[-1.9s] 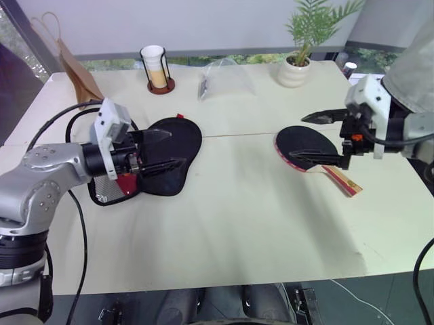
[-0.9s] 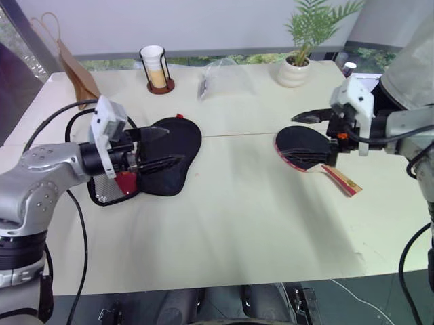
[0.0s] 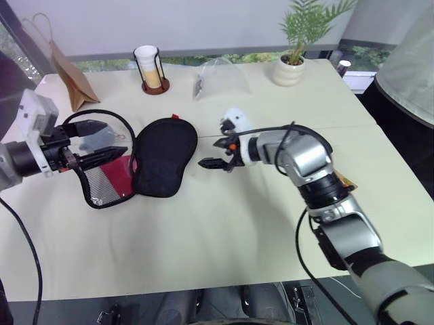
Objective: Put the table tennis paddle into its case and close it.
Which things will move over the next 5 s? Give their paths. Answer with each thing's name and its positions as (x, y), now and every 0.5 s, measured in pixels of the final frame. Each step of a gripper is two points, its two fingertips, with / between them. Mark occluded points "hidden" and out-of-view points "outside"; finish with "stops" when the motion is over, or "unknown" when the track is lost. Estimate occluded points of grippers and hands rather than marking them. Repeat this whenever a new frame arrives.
table tennis paddle: (308, 153) (304, 152) (294, 150) (294, 150) (299, 151) (302, 152) (301, 152) (301, 152) (301, 152) (286, 131) (236, 141)
black and red paddle case: (129, 158) (127, 159) (113, 164) (113, 169) (165, 181) (189, 182) (193, 182) stops
blue plush zipper charm: (98, 139) (94, 139) (85, 142) (84, 142) (126, 152) (146, 156) (150, 158) stops
left gripper: (108, 125)/(128, 148) (113, 133)/(132, 158) (112, 131)/(132, 157) (114, 153)/(130, 181) (126, 155)/(139, 185) (132, 155)/(144, 186) (135, 156)/(147, 186) (142, 152)/(154, 182) (146, 150)/(157, 180) (149, 149)/(160, 178) (153, 151)/(163, 181)
right gripper: (212, 144)/(197, 162) (186, 171)/(170, 188) (167, 166)/(153, 183) (165, 169)/(161, 175) (225, 175)/(221, 180) (249, 176)/(246, 180) (259, 159)/(249, 174) (317, 152)/(298, 170) (326, 162)/(313, 172) (307, 147)/(299, 153) (254, 158)/(249, 164)

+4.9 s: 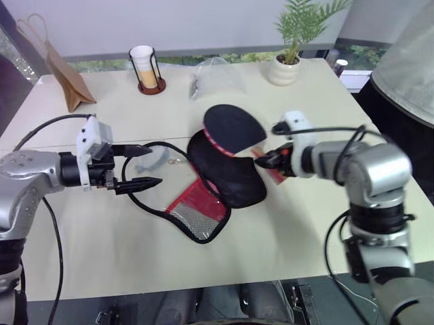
table tennis paddle: (240, 137) (226, 152) (222, 158) (222, 159) (222, 159) (222, 159) (222, 159) (222, 159) (222, 159) (223, 166) (224, 175)
black and red paddle case: (193, 181) (193, 181) (193, 181) (193, 181) (193, 181) (207, 172) (222, 166) (224, 167) (224, 167) (225, 173) (226, 182)
left gripper: (153, 150)/(163, 180) (153, 153)/(164, 183) (124, 163)/(136, 191) (80, 175)/(95, 201) (107, 176)/(120, 202) (164, 150)/(177, 174) (207, 139)/(219, 158) (212, 123)/(227, 144) (184, 136)/(196, 161) (173, 144)/(184, 172) (170, 146)/(183, 175)
right gripper: (259, 156)/(254, 161) (242, 165)/(235, 170) (245, 156)/(235, 168) (258, 138)/(244, 161) (263, 129)/(249, 156) (276, 119)/(260, 145) (299, 112)/(278, 135) (279, 147)/(262, 160) (255, 170)/(242, 178) (247, 181)/(239, 188) (244, 192)/(240, 198)

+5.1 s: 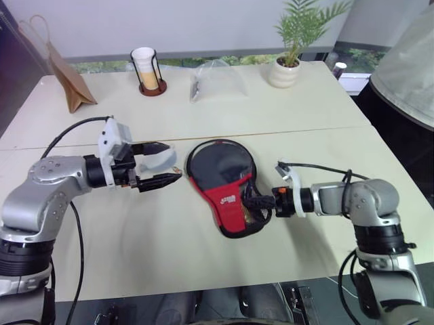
table tennis paddle: (225, 180) (231, 196) (232, 199) stops
black and red paddle case: (227, 187) (233, 202) (234, 204) (235, 207) (233, 207) stops
blue plush zipper charm: (158, 160) (167, 164) (168, 164) (170, 165) (167, 165) (167, 165) (168, 164) (173, 157) (180, 144) (206, 128) (233, 125)
left gripper: (170, 146)/(182, 175) (169, 152)/(181, 179) (169, 151)/(181, 179) (169, 150)/(181, 179) (157, 140)/(172, 167) (151, 138)/(164, 165) (159, 152)/(166, 177) (170, 151)/(175, 166) (180, 143)/(183, 150) (207, 126)/(209, 132) (232, 123)/(235, 129)
right gripper: (245, 198)/(242, 202) (250, 217)/(248, 220) (264, 207)/(261, 209) (278, 196)/(275, 199) (268, 150)/(256, 173) (224, 161)/(213, 188) (220, 167)/(212, 192) (222, 169)/(214, 194) (223, 171)/(216, 196) (223, 179)/(214, 204) (224, 181)/(214, 207)

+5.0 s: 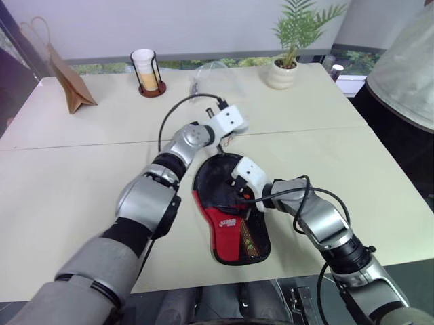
table tennis paddle: (232, 202) (232, 202) (232, 202) (233, 202) (234, 202) (235, 202) (235, 202) (235, 202) (236, 203) (238, 204) (242, 205)
black and red paddle case: (232, 209) (232, 209) (232, 209) (233, 209) (234, 209) (235, 209) (235, 209) (235, 209) (236, 209) (238, 210) (242, 211)
blue plush zipper charm: (233, 125) (259, 128) (259, 142) (263, 142) (267, 142) (270, 142) (269, 142) (269, 140) (274, 150) (282, 172) (296, 195)
left gripper: (232, 123)/(235, 129) (258, 126)/(260, 134) (261, 135)/(267, 144) (250, 148)/(254, 165) (238, 161)/(242, 185) (233, 174)/(234, 204) (238, 177)/(239, 207) (239, 177)/(239, 207) (239, 176)/(240, 206) (239, 177)/(242, 205) (239, 176)/(244, 203)
right gripper: (224, 181)/(214, 207) (225, 183)/(216, 209) (225, 183)/(216, 209) (244, 159)/(232, 184) (263, 134)/(249, 160) (277, 118)/(261, 142) (273, 129)/(259, 149) (268, 136)/(262, 143) (272, 147)/(268, 152) (279, 170)/(277, 176) (294, 192)/(292, 199)

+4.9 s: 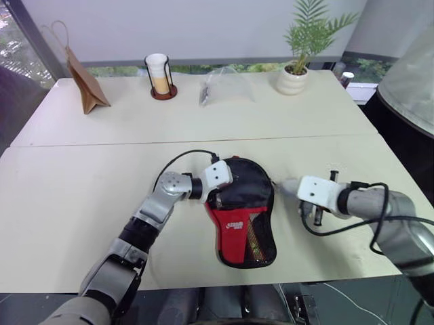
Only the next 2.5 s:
blue plush zipper charm: (295, 189) (301, 221) (306, 252) (313, 266) (310, 240) (309, 223)
left gripper: (239, 176)/(244, 203) (239, 175)/(244, 203) (239, 175)/(245, 203) (239, 175)/(245, 203) (233, 171)/(240, 200) (224, 165)/(233, 190)
right gripper: (293, 186)/(291, 193) (298, 217)/(296, 224) (304, 248)/(302, 256) (310, 261)/(307, 269) (320, 203)/(316, 229) (328, 153)/(320, 190)

